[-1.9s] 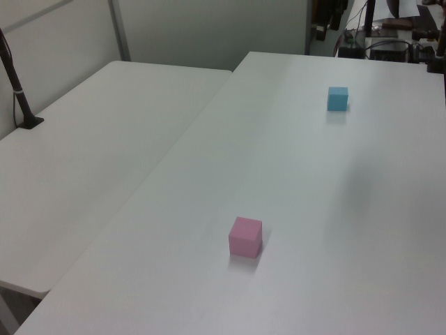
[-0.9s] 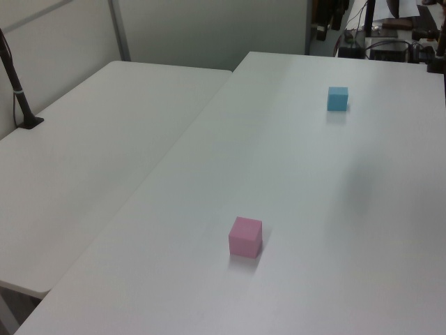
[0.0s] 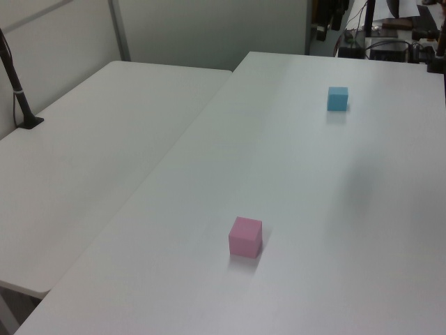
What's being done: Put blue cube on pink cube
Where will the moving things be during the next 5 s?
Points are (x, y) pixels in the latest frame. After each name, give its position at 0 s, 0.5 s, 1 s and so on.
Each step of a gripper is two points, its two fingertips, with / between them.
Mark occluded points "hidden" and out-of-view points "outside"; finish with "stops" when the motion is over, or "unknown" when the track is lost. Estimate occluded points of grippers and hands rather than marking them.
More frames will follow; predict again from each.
gripper: (334, 31)/(321, 41) (334, 31)/(320, 41) (333, 33)/(320, 43) (333, 35)/(320, 46) (330, 40)/(318, 52) (331, 40)/(319, 53) (349, 34)/(351, 48) (350, 51)/(350, 65) (351, 76)/(351, 89) (344, 82)/(341, 96) (345, 87)/(342, 101)

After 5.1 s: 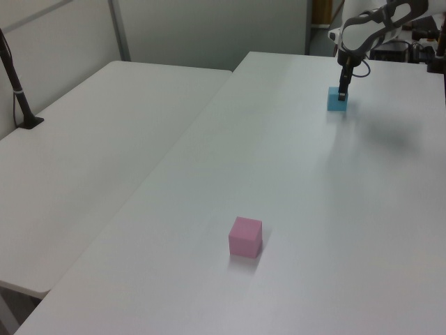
blue cube: (338, 99) (336, 98) (327, 73) (304, 66) (283, 94) (264, 141) (243, 181) (242, 207) (245, 219) stops
gripper: (345, 88)/(342, 101) (343, 91)/(341, 99) (334, 66)/(332, 73) (314, 58)/(308, 63) (294, 89)/(286, 95) (276, 130)/(268, 140) (253, 171)/(246, 183) (252, 197)/(246, 211) (254, 208)/(249, 223) (254, 205)/(247, 223) (251, 174)/(238, 199)

